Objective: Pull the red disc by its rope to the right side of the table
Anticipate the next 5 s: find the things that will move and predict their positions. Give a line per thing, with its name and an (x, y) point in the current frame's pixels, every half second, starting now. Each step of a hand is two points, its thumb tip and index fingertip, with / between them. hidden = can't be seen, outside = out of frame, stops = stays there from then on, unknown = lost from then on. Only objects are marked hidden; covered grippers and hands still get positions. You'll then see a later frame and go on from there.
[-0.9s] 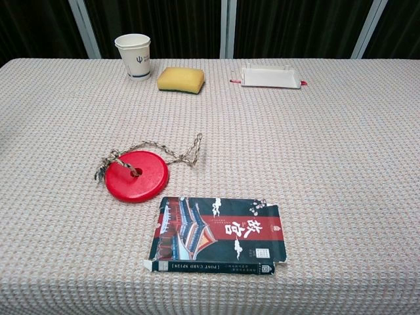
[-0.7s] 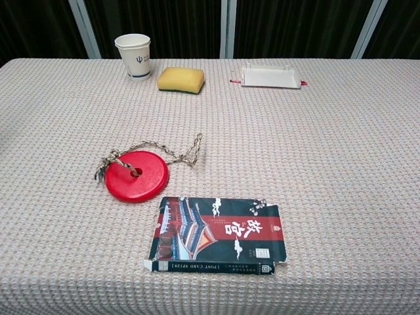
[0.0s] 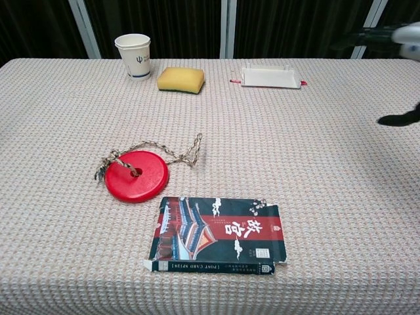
red disc with rope: (136, 176) (136, 176) (136, 176) (136, 176) (136, 176) (138, 176) (165, 172) (252, 157) (373, 138) (394, 138) (394, 138)
five-fingered robot hand: (379, 121)/(331, 46) (253, 149)/(201, 96) (222, 162)/(171, 116) (215, 166)/(164, 121) (213, 165)/(163, 123) (214, 149)/(182, 134) (299, 106)/(281, 101) (363, 77)/(349, 74) outside outside outside

